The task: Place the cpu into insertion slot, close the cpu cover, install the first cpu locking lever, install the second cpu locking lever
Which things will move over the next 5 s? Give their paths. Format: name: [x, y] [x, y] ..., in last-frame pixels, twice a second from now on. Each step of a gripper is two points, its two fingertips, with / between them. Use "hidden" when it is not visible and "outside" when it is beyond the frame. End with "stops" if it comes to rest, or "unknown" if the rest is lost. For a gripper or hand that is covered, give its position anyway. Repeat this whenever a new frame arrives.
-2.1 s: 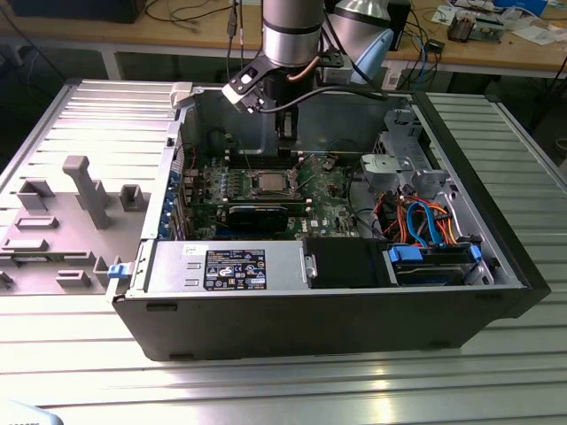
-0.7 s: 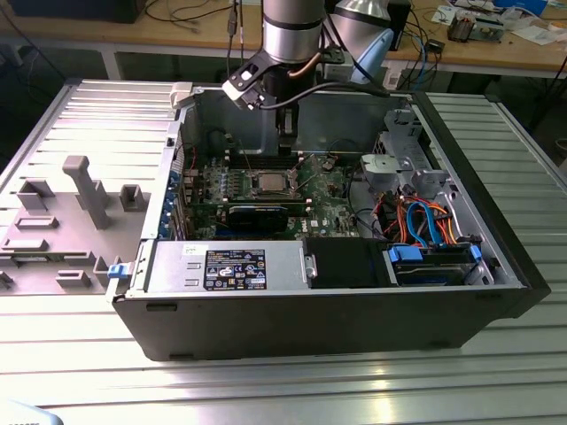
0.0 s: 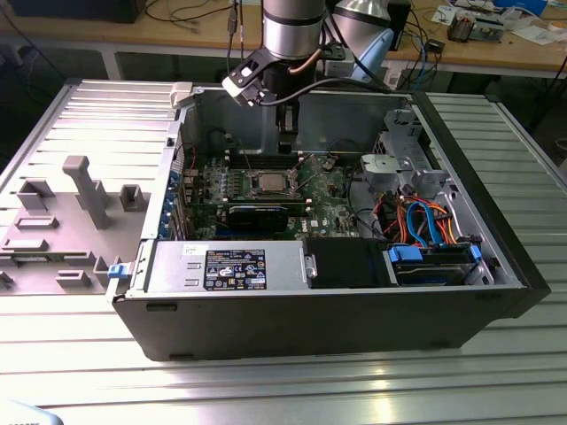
gripper: [284, 153]/[284, 153] [284, 153]/[284, 153] [285, 153]/[285, 153] [287, 153]/[287, 153] [290, 153]/[290, 153] [293, 153]/[293, 153] [295, 153]/[295, 153] [298, 153]/[298, 153] [302, 153]/[302, 153] [305, 153]/[305, 153] [307, 153]/[307, 153]

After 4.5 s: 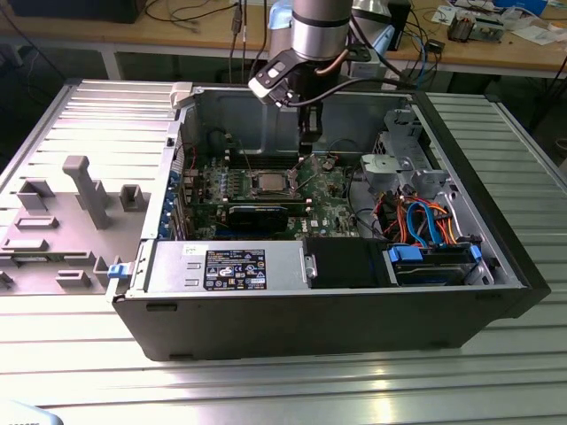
gripper: [305, 153]/[305, 153] [307, 153]/[307, 153] [309, 153]/[309, 153] [311, 154]/[311, 153] [313, 154]/[313, 153] [315, 154]/[315, 153] [317, 154]/[317, 153] [319, 154]/[319, 153] [321, 154]/[321, 153] stops

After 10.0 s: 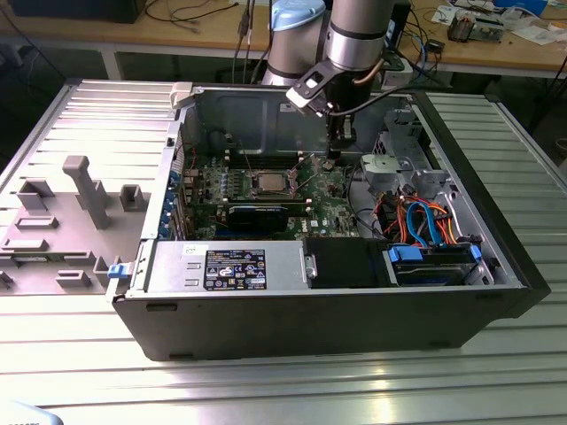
gripper: [332, 159]/[332, 158] [332, 160]/[332, 160] [331, 162]/[331, 162] [331, 163]/[331, 163] [331, 164]/[331, 164] [329, 165]/[329, 165] [324, 165]/[324, 165] [320, 165]/[320, 165] [316, 165]/[316, 165] [312, 165]/[312, 165] [309, 166]/[309, 166]

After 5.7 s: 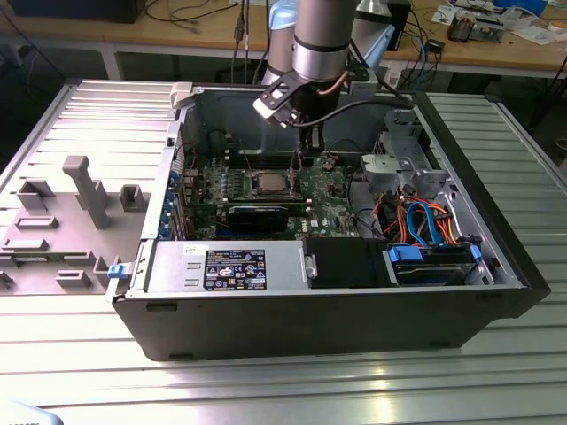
metal CPU socket cover: [294, 168] [292, 168] [291, 168] [273, 180] stops
gripper: [305, 166]/[305, 166] [303, 166]/[303, 166] [300, 166]/[300, 166] [297, 167]/[297, 167] [293, 167]/[293, 167] [291, 168]/[291, 167] [289, 168]/[289, 168] [287, 168]/[287, 168] [286, 169]/[286, 168] stops

